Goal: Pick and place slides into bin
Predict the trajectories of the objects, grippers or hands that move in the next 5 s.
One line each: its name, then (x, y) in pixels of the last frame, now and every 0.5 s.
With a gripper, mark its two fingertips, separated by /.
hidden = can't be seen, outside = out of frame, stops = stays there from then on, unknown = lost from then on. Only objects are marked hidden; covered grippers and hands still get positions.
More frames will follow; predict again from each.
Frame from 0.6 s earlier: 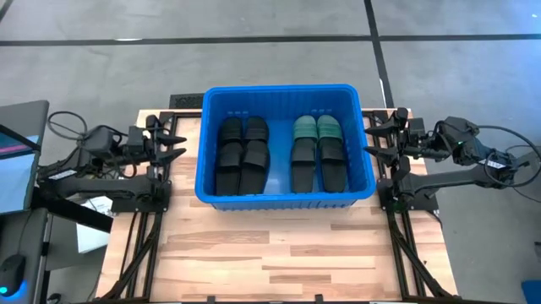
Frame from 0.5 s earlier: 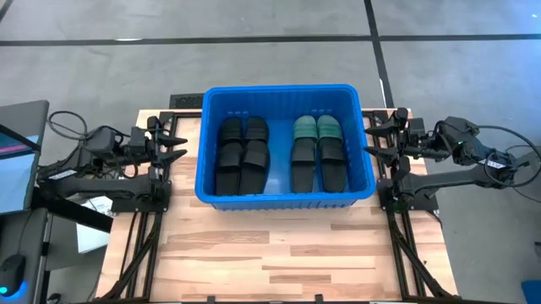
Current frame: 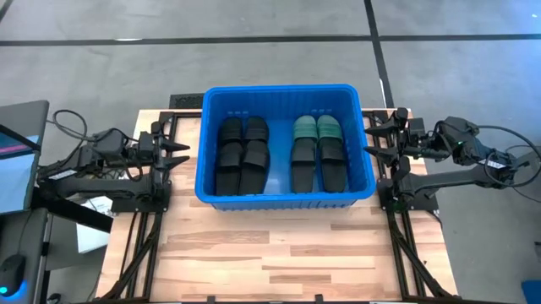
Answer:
robot's right gripper: (364, 148)/(363, 132) (364, 148)/(363, 132) (363, 149)/(361, 136) (362, 152)/(361, 137) (360, 159)/(359, 142) stops

